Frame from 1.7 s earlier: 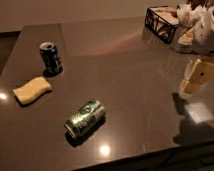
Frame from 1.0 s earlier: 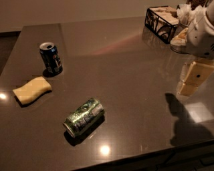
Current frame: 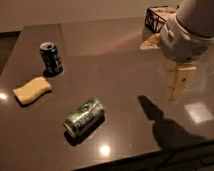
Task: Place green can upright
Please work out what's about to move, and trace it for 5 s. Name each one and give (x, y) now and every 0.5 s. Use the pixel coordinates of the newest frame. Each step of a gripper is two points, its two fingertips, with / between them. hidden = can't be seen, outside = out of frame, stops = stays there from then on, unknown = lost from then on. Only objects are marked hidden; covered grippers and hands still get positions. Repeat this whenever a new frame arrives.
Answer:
green can: (84, 118) (84, 118) (84, 118) (84, 118) (85, 119) (85, 119) (84, 118) (84, 118) (85, 118) (87, 115) (87, 101)
robot gripper: (141, 48)/(173, 104) (127, 52)/(161, 108) (114, 56)/(150, 113) (97, 63)/(137, 118) (79, 75)/(121, 125) (66, 86)/(109, 134) (61, 94)/(103, 141) (61, 101)/(98, 144) (67, 108)/(91, 137) (72, 107)/(87, 129) (72, 91)/(88, 114)

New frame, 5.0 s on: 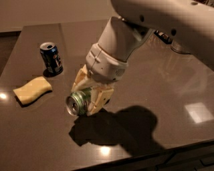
green can: (87, 101) (82, 89) (81, 81) (82, 77) (82, 77) (82, 80) (82, 77) (85, 72) (89, 71) (91, 71) (92, 70)
robot gripper: (72, 91)/(88, 114) (69, 77)/(83, 102) (71, 67)/(79, 93) (75, 62)/(76, 86) (77, 62)/(76, 85) (80, 64)/(76, 86) (84, 62)/(76, 81) (90, 60)/(79, 75) (93, 60)/(82, 74) (95, 60)/(83, 72) (95, 60)/(84, 71)

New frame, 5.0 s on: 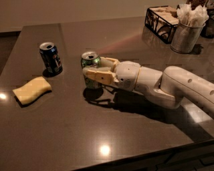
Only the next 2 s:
robot gripper: (95, 60)/(84, 71) (94, 60)/(83, 70) (93, 60)/(82, 70) (96, 60)/(82, 73) (104, 55)/(79, 81)

